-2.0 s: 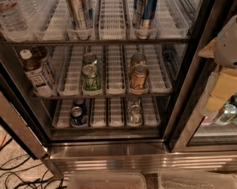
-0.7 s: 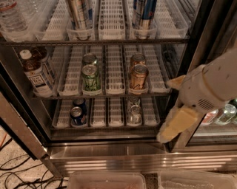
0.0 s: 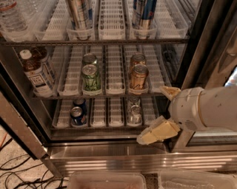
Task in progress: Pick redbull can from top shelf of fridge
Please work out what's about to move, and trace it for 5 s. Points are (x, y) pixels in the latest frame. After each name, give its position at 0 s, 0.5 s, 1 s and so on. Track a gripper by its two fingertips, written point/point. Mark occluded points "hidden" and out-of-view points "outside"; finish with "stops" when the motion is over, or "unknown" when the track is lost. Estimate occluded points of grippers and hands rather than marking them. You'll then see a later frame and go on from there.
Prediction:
robot gripper with yellow fingers: (139, 140)/(160, 89) (119, 128)/(156, 81) (112, 119)/(152, 75) (112, 114)/(152, 73) (123, 110)/(168, 77) (131, 106)/(183, 78) (128, 102)/(183, 69) (129, 99)/(184, 66) (130, 93)/(185, 56) (133, 83)/(185, 44) (136, 63)/(189, 23)

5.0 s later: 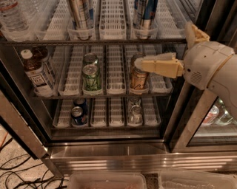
robot gripper with yellow fingers: (136, 63)/(189, 23) (135, 64)/(188, 25) (134, 65)/(187, 31) (136, 62)/(182, 32) (143, 51)/(169, 37) (142, 50)/(170, 33) (141, 46)/(169, 29) (137, 40)/(164, 24) (134, 35)/(159, 20) (132, 30)/(157, 17) (135, 28)/(160, 15)

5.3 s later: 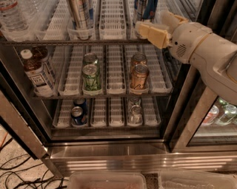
blue and silver Red Bull can: (145, 17) (145, 17) (145, 17) (145, 17) (144, 17) (144, 16) (144, 16) (143, 16) (143, 14) (144, 10) (145, 7)
robot gripper with yellow fingers: (137, 26)/(162, 14) (135, 25)/(161, 13) (133, 23)/(158, 11) (130, 23)/(154, 10) (129, 22)/(151, 11) (131, 21)/(149, 11) (133, 19)/(148, 11) (132, 18)/(148, 10) (131, 17)/(147, 8) (131, 13)/(148, 4) (131, 10)/(150, 1)

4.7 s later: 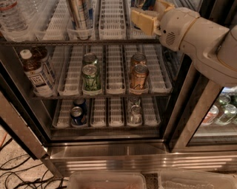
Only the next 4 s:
blue and silver Red Bull can: (144, 8) (145, 7) (145, 11) (143, 18) (139, 29) (135, 41) (128, 51) (126, 53) (120, 59)
blue and silver Red Bull can: (138, 6) (138, 6) (138, 6) (139, 7) (139, 7) (139, 8) (139, 11) (139, 13) (140, 16)
robot gripper with yellow fingers: (131, 11)/(149, 2) (131, 10)/(150, 1) (131, 14)/(151, 4) (129, 23)/(150, 10) (126, 37)/(145, 22) (122, 52)/(140, 34) (116, 62)/(133, 42) (114, 65)/(131, 44) (107, 71)/(125, 51)

